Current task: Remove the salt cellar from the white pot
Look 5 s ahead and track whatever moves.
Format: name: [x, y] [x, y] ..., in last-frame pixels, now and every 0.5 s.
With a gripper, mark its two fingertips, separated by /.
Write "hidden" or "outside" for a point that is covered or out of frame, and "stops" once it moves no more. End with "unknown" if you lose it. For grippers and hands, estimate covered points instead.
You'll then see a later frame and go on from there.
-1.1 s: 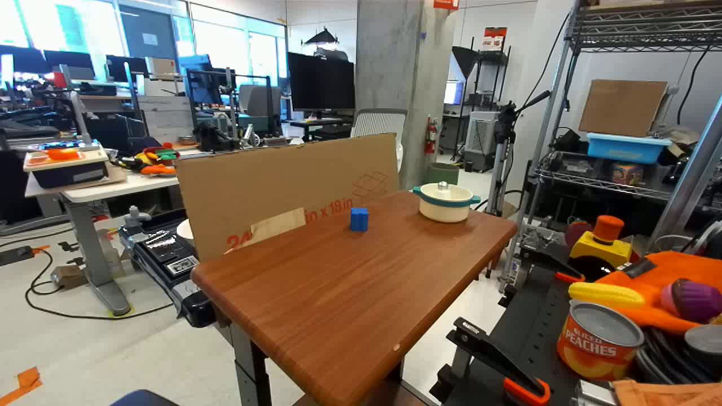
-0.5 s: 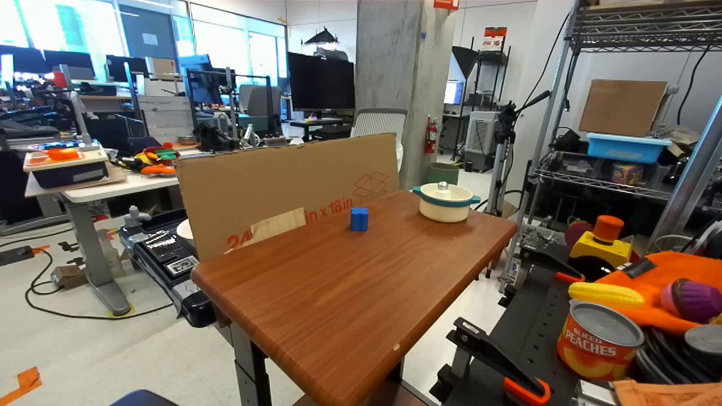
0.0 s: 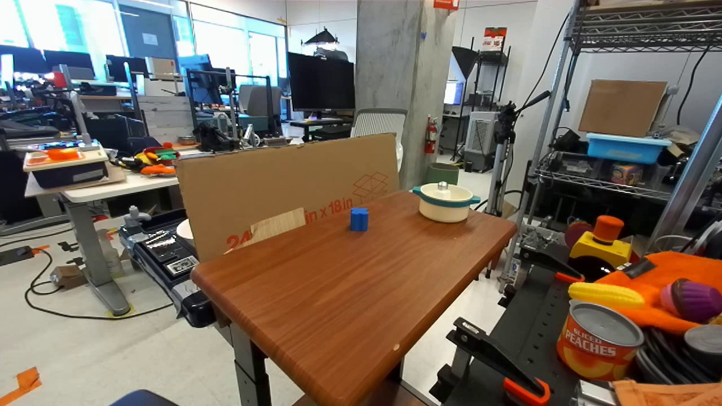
white salt cellar with silver cap: [443, 196] [443, 196] [443, 196] [443, 196] [443, 196] [443, 196] [444, 197] [444, 197] [447, 175] [446, 137] [421, 163]
gripper: outside outside [496, 68]/[463, 59] [472, 120]/[445, 115] [476, 150]/[453, 153] [470, 169]/[449, 176] [459, 179]/[440, 187] [452, 192]/[442, 197] [454, 175]/[448, 178] [461, 116]/[457, 117] [425, 149]/[420, 152]

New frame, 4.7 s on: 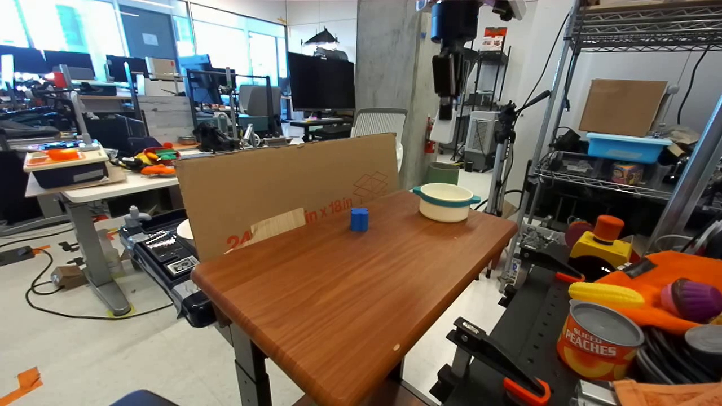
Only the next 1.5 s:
white salt cellar with silver cap: [443, 127] [410, 180] [415, 217] [420, 240]
gripper: [451, 118]/[447, 119] [417, 168]/[412, 173] [421, 220]/[417, 228] [425, 226]/[419, 237]

